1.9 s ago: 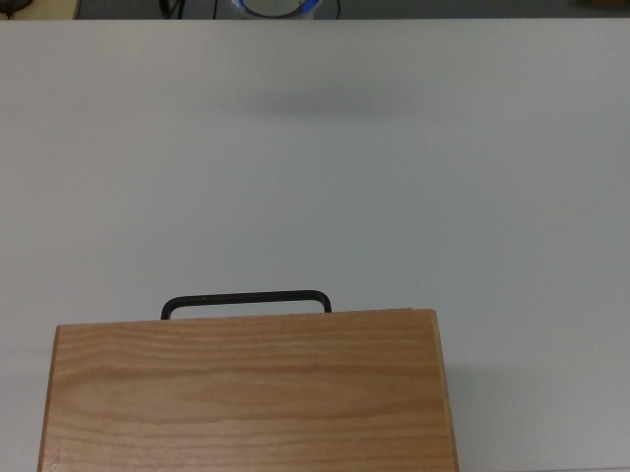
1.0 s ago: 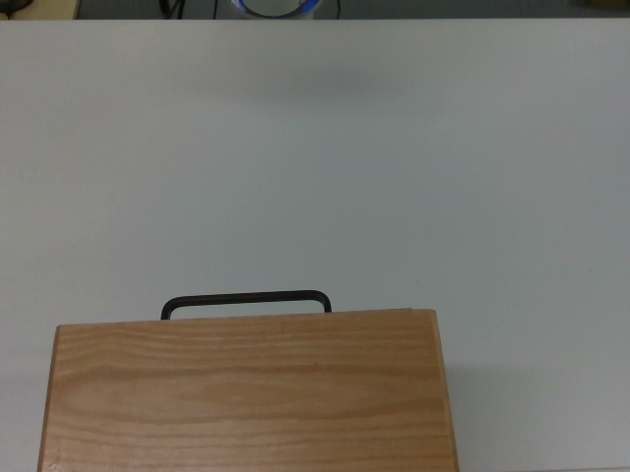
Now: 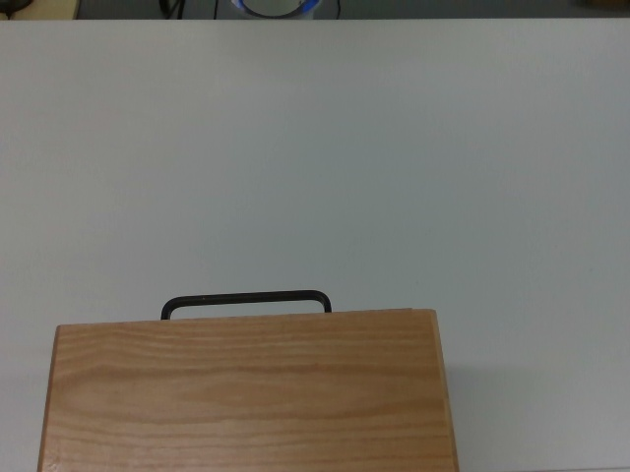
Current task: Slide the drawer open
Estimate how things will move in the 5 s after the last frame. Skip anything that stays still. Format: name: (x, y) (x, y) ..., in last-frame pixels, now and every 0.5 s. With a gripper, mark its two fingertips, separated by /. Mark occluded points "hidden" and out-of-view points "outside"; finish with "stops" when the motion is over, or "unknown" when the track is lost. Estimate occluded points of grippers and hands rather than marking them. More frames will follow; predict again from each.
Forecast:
wooden drawer with black handle: (250, 437) (250, 437) (250, 437) (250, 437) (250, 437) (250, 437) (250, 437) (250, 438) (250, 423) (250, 387) (250, 387)
gripper: outside outside outside (212, 83)/(202, 94) (223, 211)/(217, 233) (253, 278)/(255, 306) (254, 304)/(255, 322) (255, 313)/(256, 319) (255, 306)/(255, 312) (252, 241)/(253, 249) (246, 175)/(246, 179)

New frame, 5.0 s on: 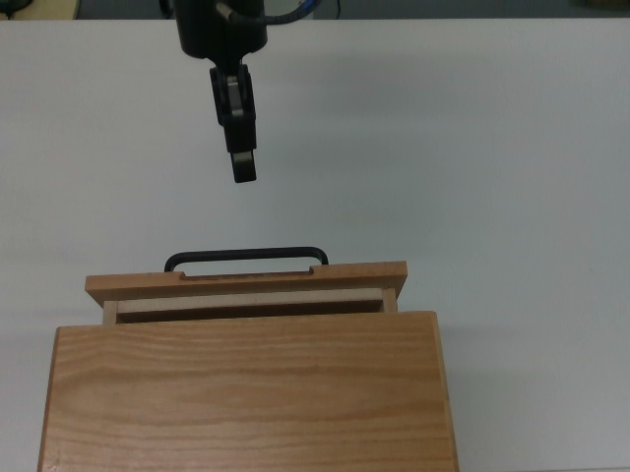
wooden drawer with black handle: (250, 387) (250, 387) (250, 387) (250, 380) (249, 370) (249, 339) (249, 266) (249, 224) stops
gripper: (246, 175)/(246, 179) (231, 206)/(236, 230) (230, 216)/(238, 254) (231, 238)/(239, 267) (232, 245)/(234, 253) (230, 234)/(233, 243) (228, 152)/(231, 162) (213, 104)/(215, 115) (176, 94)/(178, 108) (141, 33)/(164, 68) (129, 23)/(196, 49)

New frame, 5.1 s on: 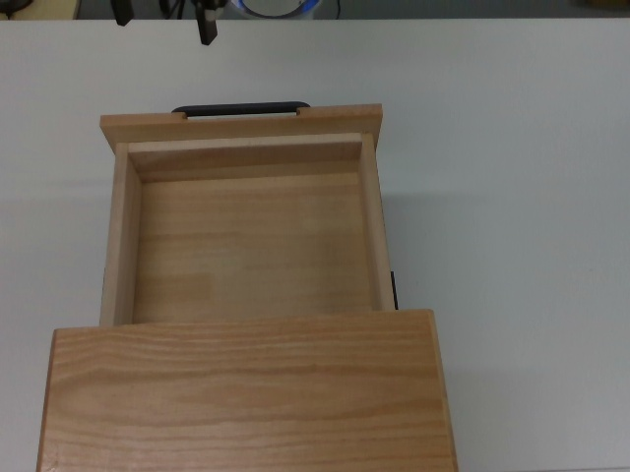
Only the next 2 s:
gripper: (128, 23)/(203, 43) (148, 16)/(229, 17) (178, 27)/(258, 25) (171, 36)/(250, 36) (163, 45)/(240, 46)

